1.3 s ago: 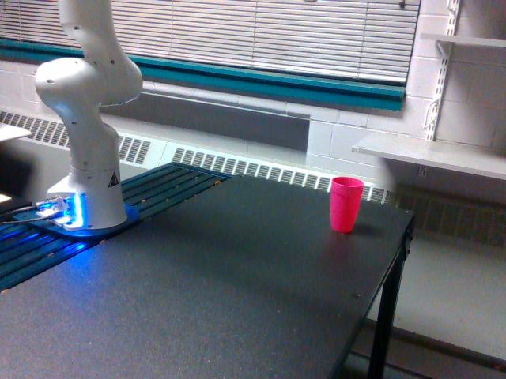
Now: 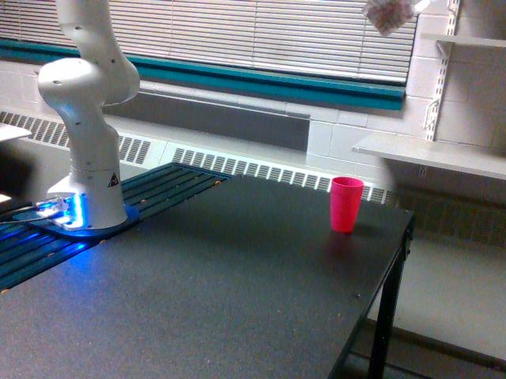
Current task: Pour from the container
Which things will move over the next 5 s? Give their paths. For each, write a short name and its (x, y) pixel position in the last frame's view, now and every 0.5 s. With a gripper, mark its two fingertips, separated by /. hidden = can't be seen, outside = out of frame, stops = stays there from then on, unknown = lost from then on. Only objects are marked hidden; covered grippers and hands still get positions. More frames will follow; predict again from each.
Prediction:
clear plastic cup: (399, 2) (388, 36) (376, 70) (357, 105) (344, 127) (336, 145) (331, 155) (329, 162) (329, 169) (334, 165) (334, 162)
small reddish and white pieces: (387, 16) (374, 50) (361, 84) (340, 118) (328, 137) (320, 152) (316, 160) (314, 166) (314, 172) (319, 170) (319, 167)
gripper: (407, 1)/(407, 2) (398, 37)/(397, 38) (373, 81)/(372, 81) (353, 113)/(352, 113) (339, 135)/(338, 135) (332, 151)/(331, 151) (329, 159)/(327, 158) (323, 167)/(322, 166) (325, 172)/(323, 172) (330, 168)/(328, 167) (335, 164)/(333, 163)

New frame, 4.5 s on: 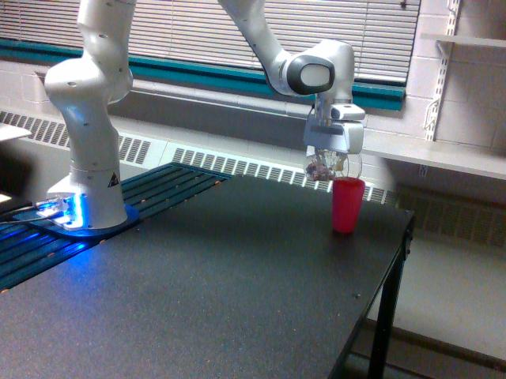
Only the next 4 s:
small reddish and white pieces: (319, 170) (319, 167) (319, 164) (319, 163) (318, 165) (319, 167) (336, 171) hidden hidden

